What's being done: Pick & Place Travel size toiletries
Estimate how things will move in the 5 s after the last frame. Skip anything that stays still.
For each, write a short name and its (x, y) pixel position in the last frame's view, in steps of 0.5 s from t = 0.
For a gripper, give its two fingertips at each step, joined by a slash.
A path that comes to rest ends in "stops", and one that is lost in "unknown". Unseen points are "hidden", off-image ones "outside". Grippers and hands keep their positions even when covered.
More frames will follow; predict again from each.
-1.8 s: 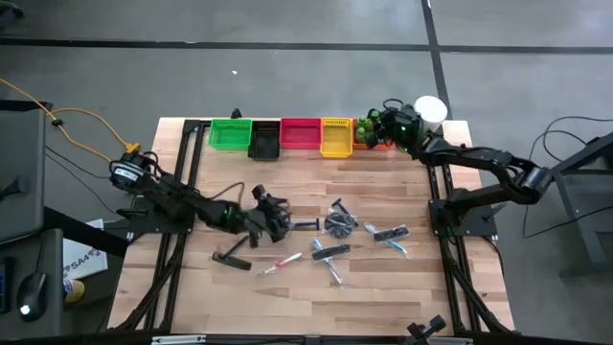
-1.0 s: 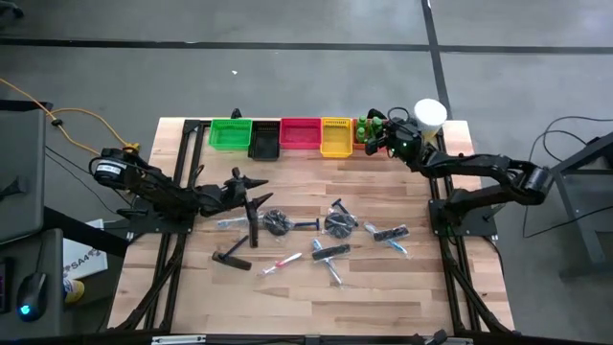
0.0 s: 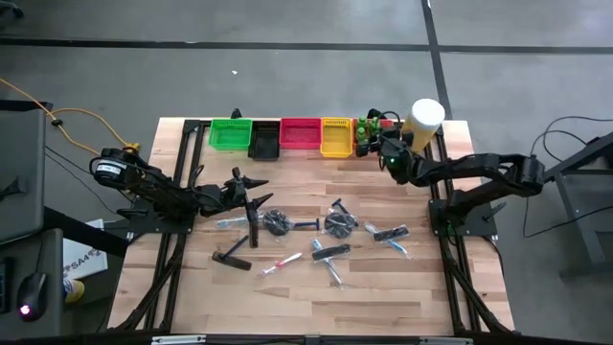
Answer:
robot's left gripper: (270, 183)/(274, 195) (270, 183)/(274, 195) (270, 183)/(274, 195) (270, 183)/(274, 195) (270, 184)/(274, 195) (269, 184)/(274, 194) (262, 184)/(269, 194) (241, 207)/(250, 214) (234, 225)/(243, 231) (237, 230)/(247, 234) (238, 228)/(248, 232)
robot's right gripper: (371, 126)/(376, 125) (376, 126)/(381, 126) (374, 126)/(386, 126) (372, 123)/(385, 121) (360, 141)/(364, 140) (348, 163)/(349, 162) (348, 182)/(353, 176) (347, 183)/(353, 176) (347, 184)/(352, 178) (344, 190)/(348, 183) (339, 196)/(343, 189)

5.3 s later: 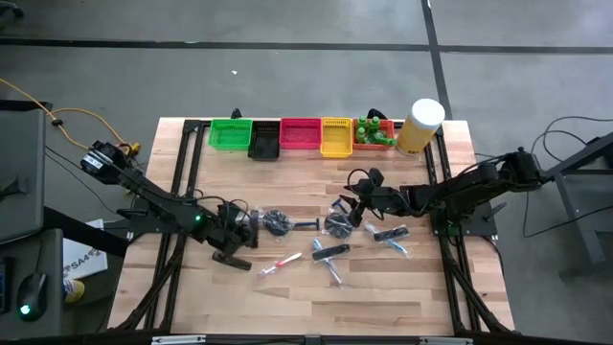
robot's right gripper: (340, 194)/(344, 187) (340, 193)/(344, 186) (339, 193)/(343, 186) (339, 194)/(343, 186) (339, 194)/(343, 186) (339, 195)/(343, 188) (339, 196)/(343, 188) (330, 207)/(332, 199) (304, 208)/(306, 200) (273, 214)/(273, 214) (265, 216)/(265, 216)

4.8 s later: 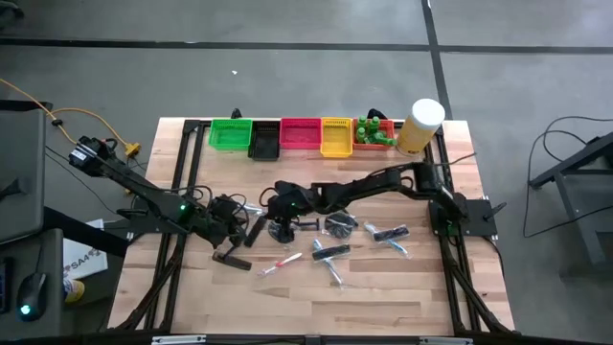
robot's left gripper: (247, 221)/(247, 221) (246, 221)/(246, 221) (248, 224)/(248, 224) (252, 233)/(252, 234) (250, 240)/(250, 240) (246, 248)/(246, 248) (248, 248)/(248, 248) (248, 246)/(248, 246) stops
robot's right gripper: (265, 216)/(265, 216) (266, 215)/(266, 215) (275, 205)/(275, 205) (277, 199)/(277, 199) (280, 195)/(280, 195) (279, 194)/(279, 194) (279, 194)/(279, 194) (279, 195)/(279, 195) (278, 197)/(278, 197) (276, 206)/(279, 200) (271, 212)/(275, 203)

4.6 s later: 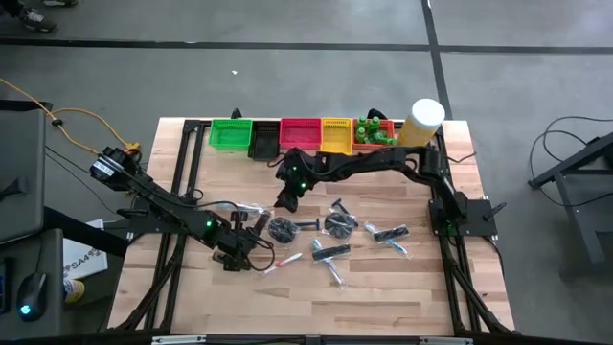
black comb: (259, 228) (261, 225) (262, 222) (264, 218) (263, 217) (262, 216) (258, 215) (258, 216) (257, 218) (257, 221) (257, 224)
robot's left gripper: (250, 245)/(250, 245) (252, 244)/(252, 244) (258, 237)/(258, 237) (259, 237)/(259, 237) (259, 237)/(259, 237) (258, 238)/(258, 238) (258, 238)/(258, 238) (260, 238)/(260, 238) (246, 221)/(246, 221) (242, 208)/(246, 213) (244, 213)/(250, 221)
robot's right gripper: (275, 206)/(278, 199) (270, 211)/(275, 202) (272, 208)/(278, 200) (269, 208)/(275, 201) (269, 219)/(274, 211) (266, 212)/(270, 206) (267, 209)/(267, 209) stops

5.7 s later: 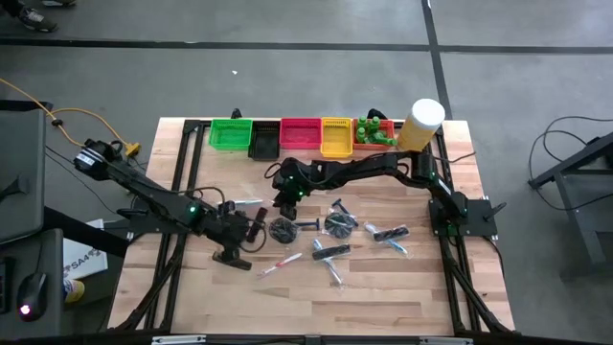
black comb: (257, 225) (257, 223) (259, 220) (260, 216) (260, 215) stops
robot's left gripper: (246, 235)/(247, 237) (251, 242)/(251, 242) (251, 243)/(251, 243) (252, 234)/(252, 234) (252, 229)/(252, 229) stops
robot's right gripper: (274, 205)/(274, 202) (278, 208)/(280, 197) (273, 205)/(275, 194) (272, 197)/(276, 188) (272, 197)/(276, 188) (270, 196)/(276, 188) (271, 202)/(277, 195) (268, 205)/(274, 199) (268, 215)/(273, 208) (266, 208)/(271, 203) (267, 205)/(268, 204)

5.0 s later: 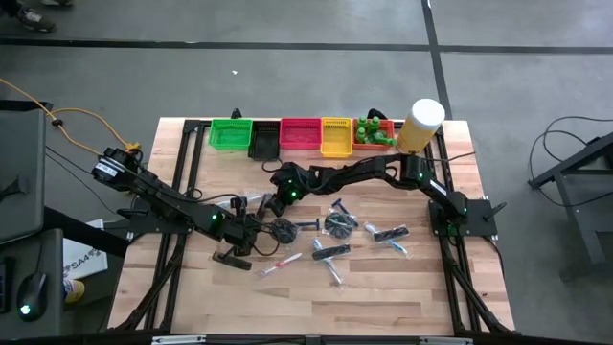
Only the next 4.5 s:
black comb: (262, 211) (262, 212) (263, 214) (264, 215) (264, 216) (268, 218) (270, 222) (271, 224) (273, 226) (275, 228)
round dark wrapped packet: (283, 231) (283, 231) (283, 231) (283, 231) (283, 231) (283, 231) (284, 233) (285, 236) (286, 239) (287, 242)
robot's right gripper: (267, 205)/(268, 204) (268, 205)/(268, 205) (271, 195)/(272, 193) (274, 200)/(278, 194) (272, 203)/(276, 197) (272, 208)/(277, 203) (273, 220)/(277, 214) (275, 227)/(278, 221) (282, 226)/(285, 220) (289, 227)/(292, 221)

